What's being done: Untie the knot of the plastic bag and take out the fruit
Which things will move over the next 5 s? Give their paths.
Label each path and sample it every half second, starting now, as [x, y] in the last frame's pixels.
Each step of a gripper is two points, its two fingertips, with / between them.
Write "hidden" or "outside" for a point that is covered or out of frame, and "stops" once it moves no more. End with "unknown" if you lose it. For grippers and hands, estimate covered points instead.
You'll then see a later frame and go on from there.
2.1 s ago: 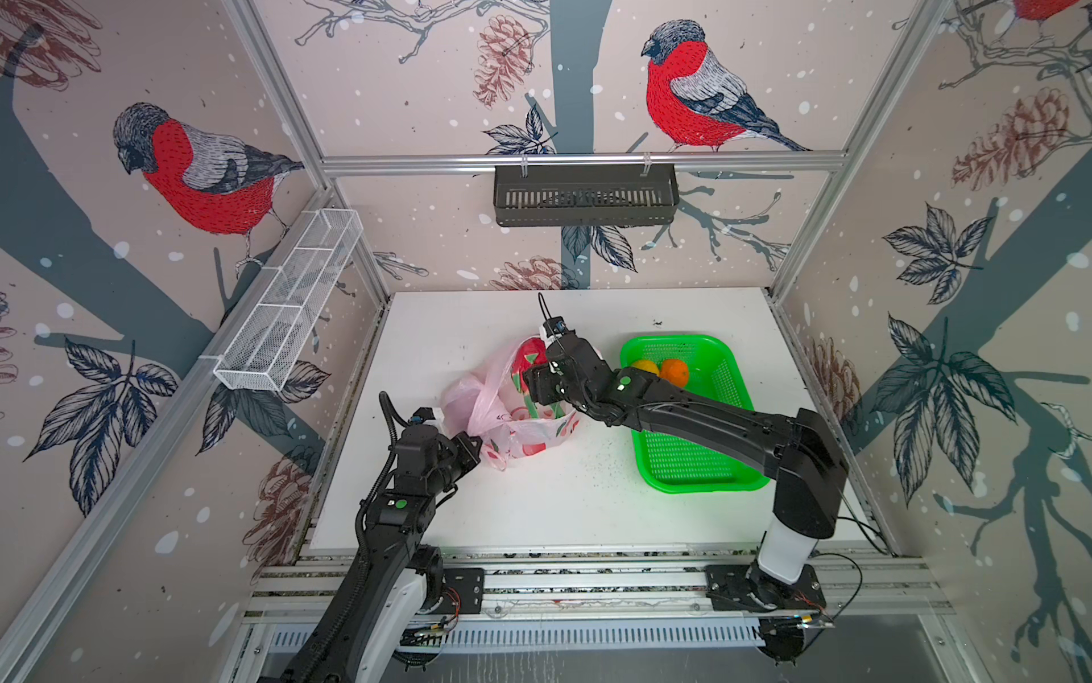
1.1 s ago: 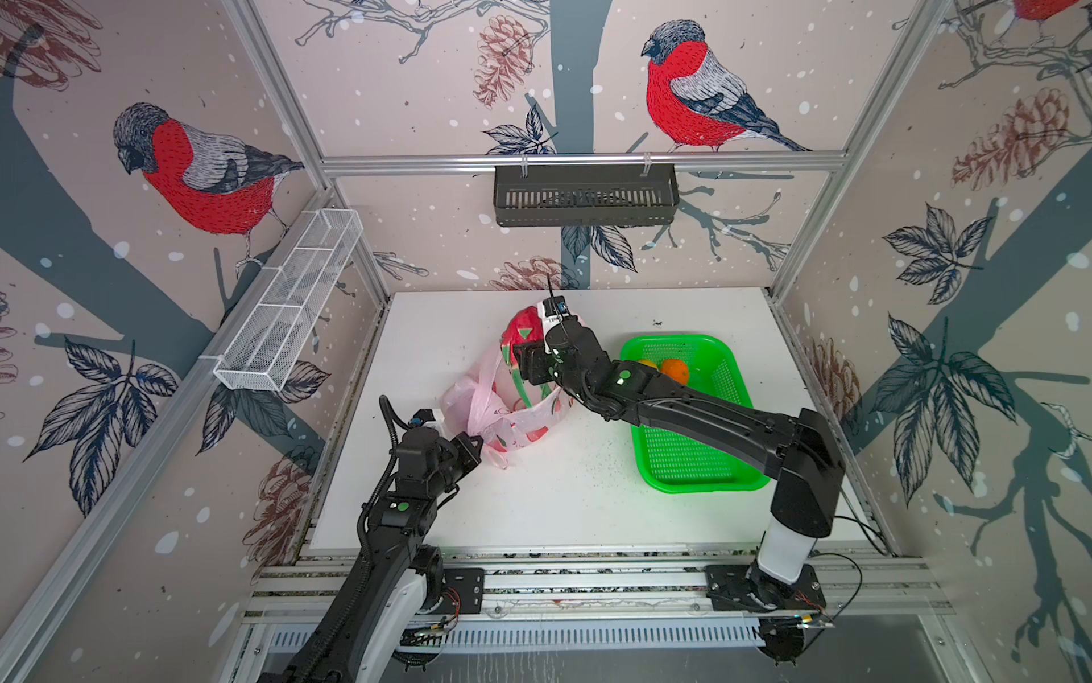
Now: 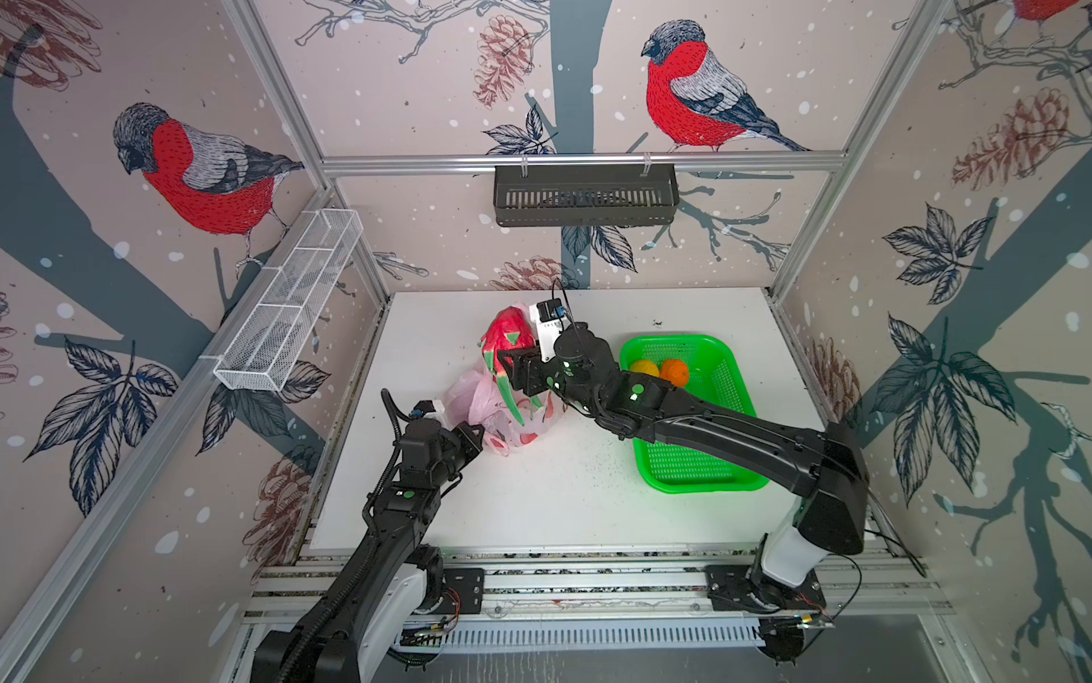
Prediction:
pink plastic bag: [502, 401] [503, 398] [506, 395] [523, 388] [531, 385] stops
red dragon fruit with green leaves: [508, 348] [498, 343] [492, 340] [502, 348] [555, 345] [634, 335] [695, 337] [703, 362] [701, 380] [701, 394] [700, 398]
robot's left gripper: [482, 427]/[482, 426] [485, 423]/[486, 422] [483, 426]/[484, 426] [483, 427]/[483, 427] [476, 407]/[477, 407] [474, 405]/[475, 404] stops
robot's right gripper: [499, 354]/[528, 345] [489, 350]/[518, 340] [482, 342]/[511, 331] [483, 349]/[511, 338] [543, 358]/[573, 350] [637, 325]/[668, 326] [685, 340]/[717, 345] [693, 365]/[724, 369] [688, 382]/[718, 382] [687, 392]/[717, 390] [686, 399]/[715, 396]

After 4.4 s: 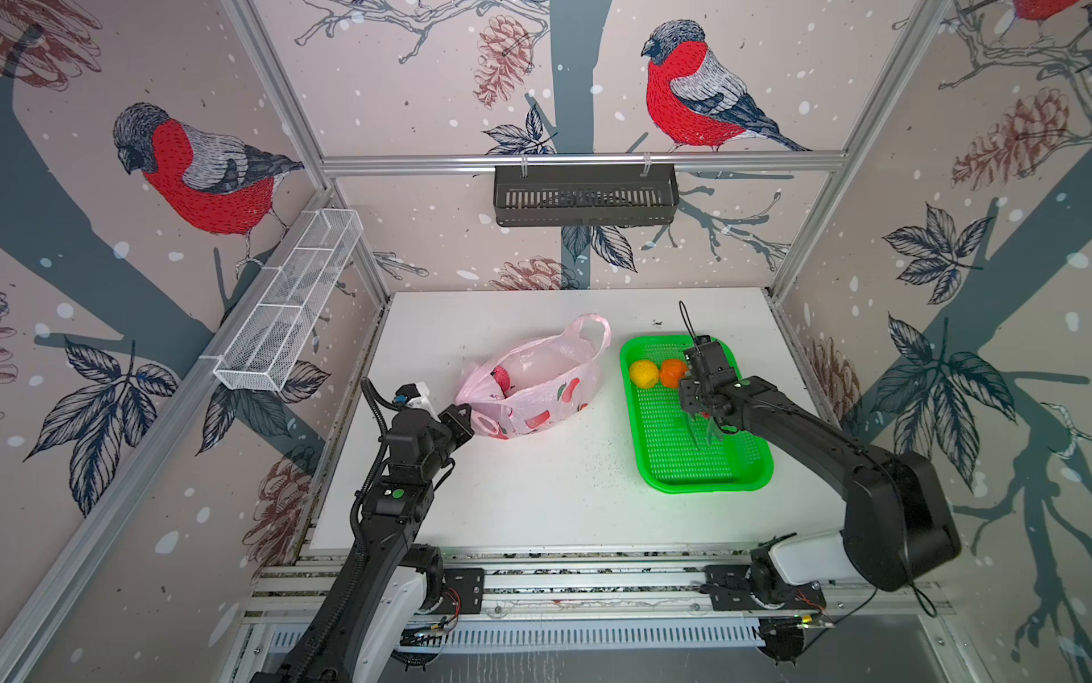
pink plastic bag: [534, 382] [534, 382] [534, 382] [534, 383] [534, 384] [532, 384] [536, 386] [536, 388] [531, 389] [520, 408] [516, 417]
dark red dragon fruit: [497, 382] [497, 382] [497, 382] [497, 382] [497, 382] [497, 382] [498, 384] [498, 384] hidden [502, 412] [497, 412]
robot's left gripper: [467, 406]/[468, 405] [467, 406]/[468, 405] [467, 406]/[468, 405] [467, 407]/[467, 406] [467, 409]/[468, 408] [466, 407]/[467, 407] [470, 408]/[470, 408] [470, 410]/[471, 409] [467, 410]/[468, 410] [457, 412]/[458, 411] [446, 415]/[447, 414]
robot's right gripper: [687, 391]/[717, 390] [687, 397]/[716, 394] [687, 398]/[716, 395] [687, 402]/[719, 399] [685, 399]/[718, 393] [688, 384]/[724, 381] [658, 347]/[696, 344] [557, 326]/[594, 312] [494, 381]/[515, 370] [499, 440]/[516, 429] [499, 454]/[517, 444]

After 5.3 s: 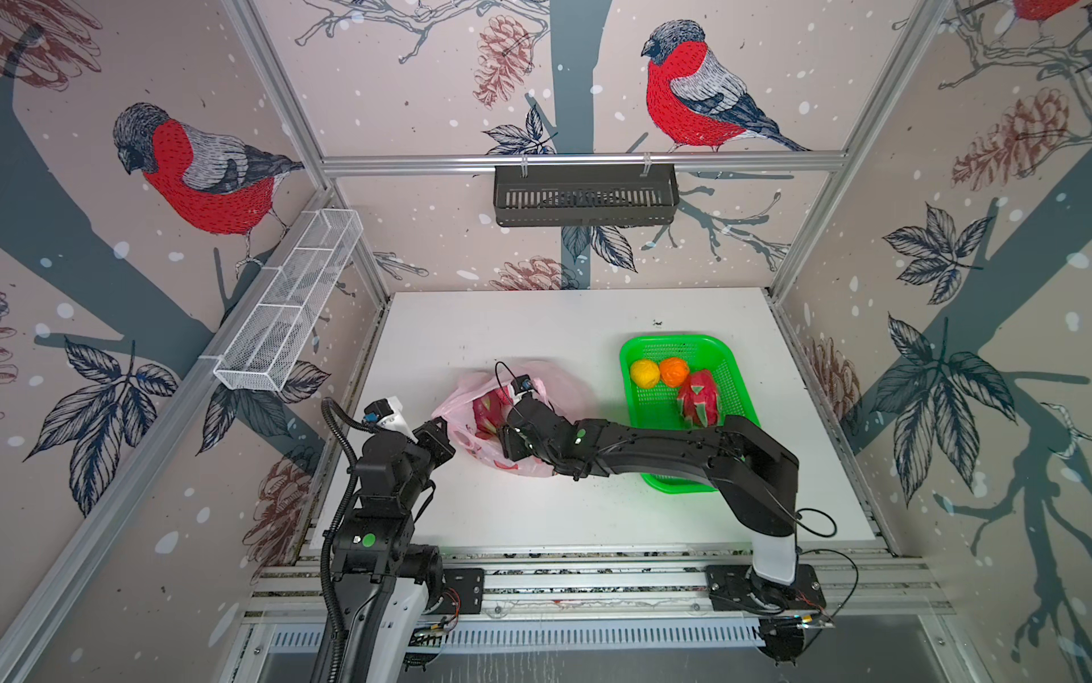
robot's left gripper: [443, 418]/[443, 418] [444, 425]/[445, 425] [428, 439]/[428, 438] [428, 441]/[429, 441] [436, 443]/[436, 442] [437, 438]/[437, 438] [429, 432]/[430, 431] [426, 433]/[427, 432] [429, 431]/[429, 430] stops
robot's right gripper: [498, 431]/[523, 423] [469, 433]/[498, 422] [476, 450]/[504, 436] [485, 433]/[509, 422] [485, 426]/[512, 412] [492, 428]/[503, 423] [506, 434]/[509, 432] [526, 449]/[528, 448] [512, 452]/[531, 441] [488, 435]/[520, 418] [482, 426]/[521, 407]

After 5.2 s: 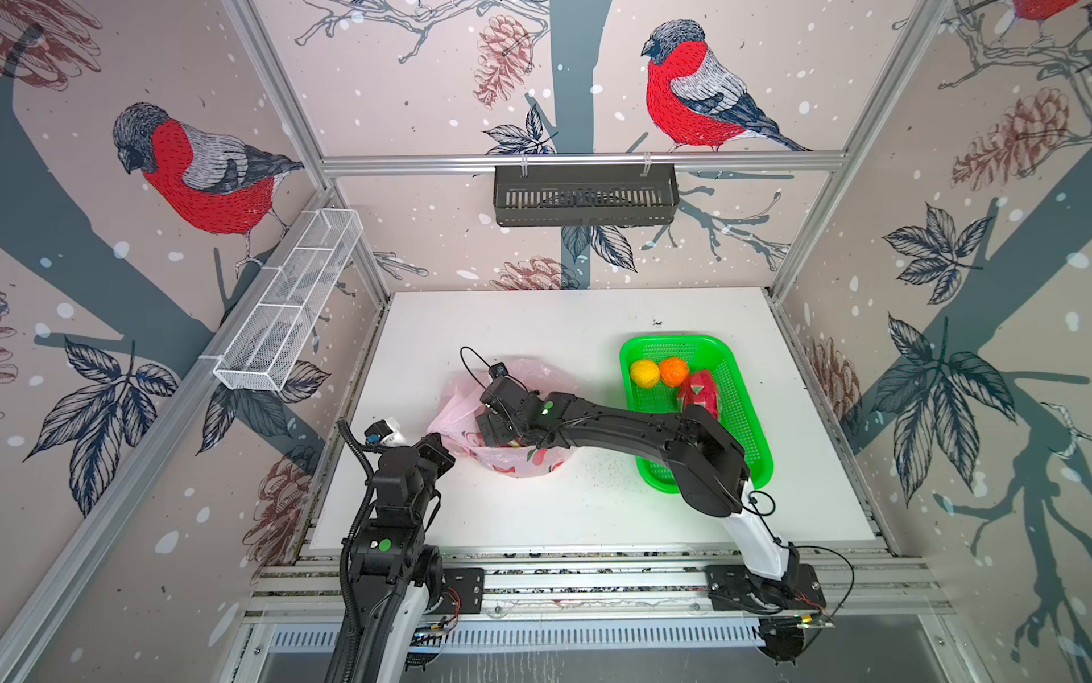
pink plastic bag: [507, 417] [507, 417] [507, 417] [507, 419] [510, 420] [510, 421] [510, 423] [511, 426] [513, 432] stops
dark red dragon fruit: [497, 423] [497, 423] [498, 420] [502, 416] [505, 414] [504, 409] [501, 405] [497, 397] [489, 378] [481, 358] [507, 336]
robot's right gripper: [483, 425]/[522, 408] [481, 429]/[518, 414] [486, 421]/[515, 410] [489, 417]/[519, 406] [491, 410]/[522, 398] [491, 403]/[523, 391] [488, 404]/[520, 390] [480, 412]/[511, 395] [468, 393]/[500, 376] [453, 368]/[487, 350] [480, 332]/[515, 318]

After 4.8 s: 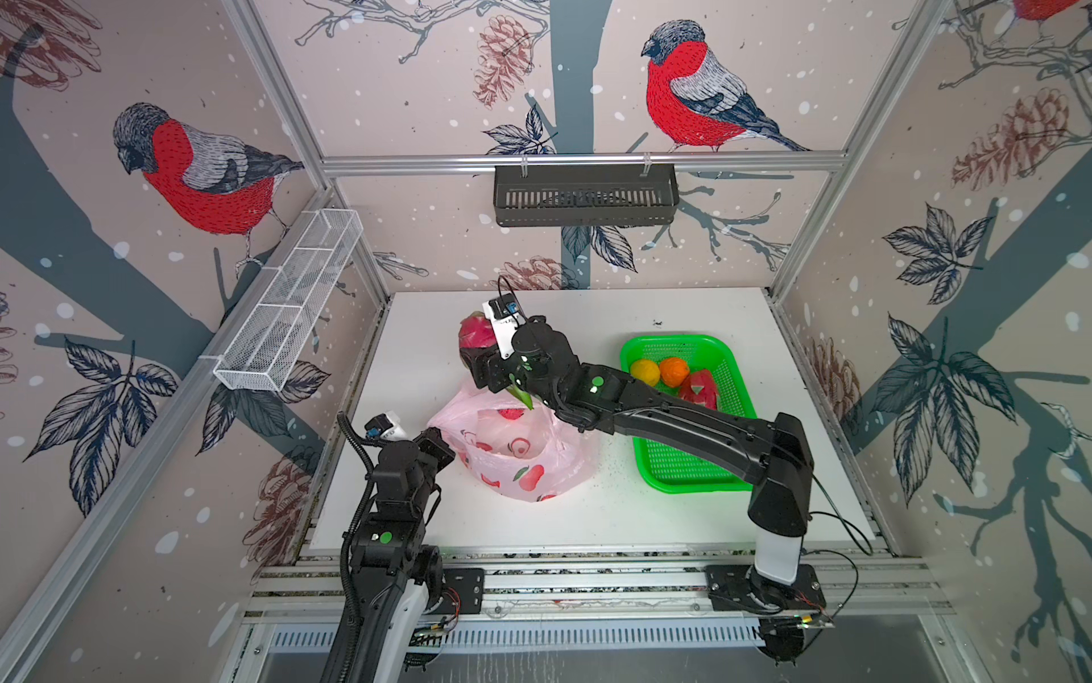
dark red dragon fruit: [483, 345] [543, 323] [599, 327] [646, 337] [663, 353] [665, 367] [664, 381] [664, 391] [660, 396] stops
robot's right gripper: [462, 350]/[497, 334] [522, 321]/[557, 311] [583, 323]/[619, 318] [630, 330]/[667, 331] [649, 348]/[685, 352] [653, 361]/[688, 368] [654, 372]/[687, 378] [652, 378]/[684, 384] [649, 385]/[680, 391] [645, 390]/[676, 396] [645, 395]/[676, 400]

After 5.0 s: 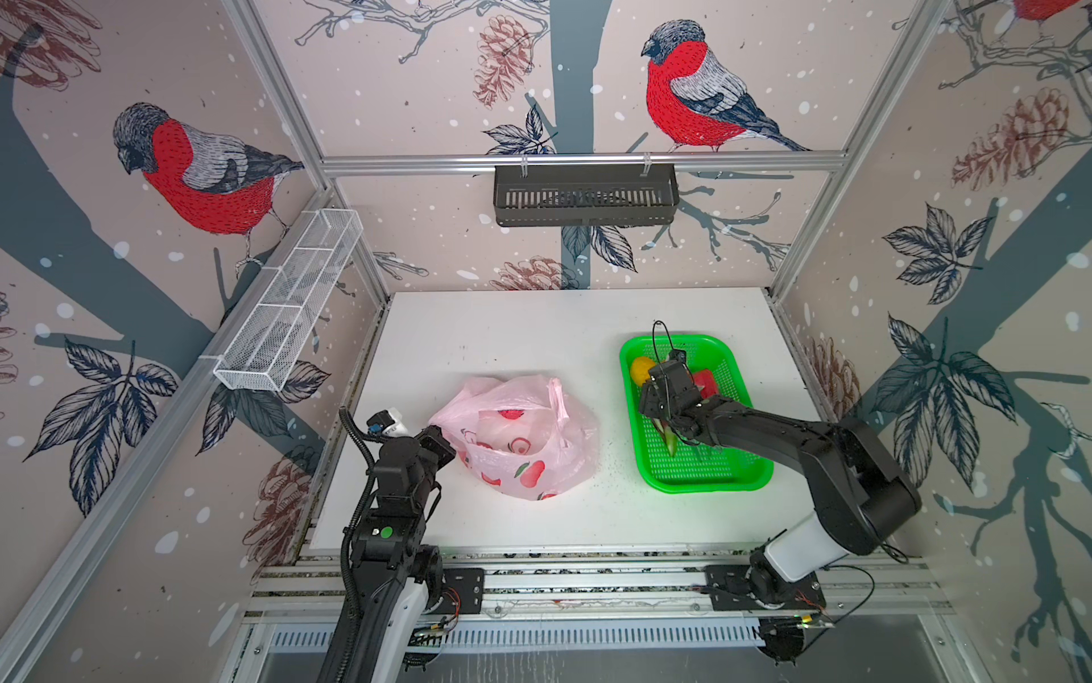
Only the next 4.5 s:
robot's left gripper: [436, 426]/[437, 425] [436, 426]/[437, 425] [436, 426]/[437, 425] [436, 426]/[437, 425] [436, 426]/[436, 425] [435, 426]/[436, 425] [435, 426]/[436, 425] [436, 421]/[437, 420] [438, 405]/[439, 405] [445, 404]/[445, 403]
robot's right gripper: [645, 395]/[676, 400] [644, 397]/[675, 403] [644, 398]/[674, 404] [642, 398]/[675, 404] [641, 396]/[677, 402] [640, 394]/[677, 401] [641, 385]/[680, 392] [642, 369]/[683, 376] [612, 348]/[655, 348] [515, 365]/[554, 346]

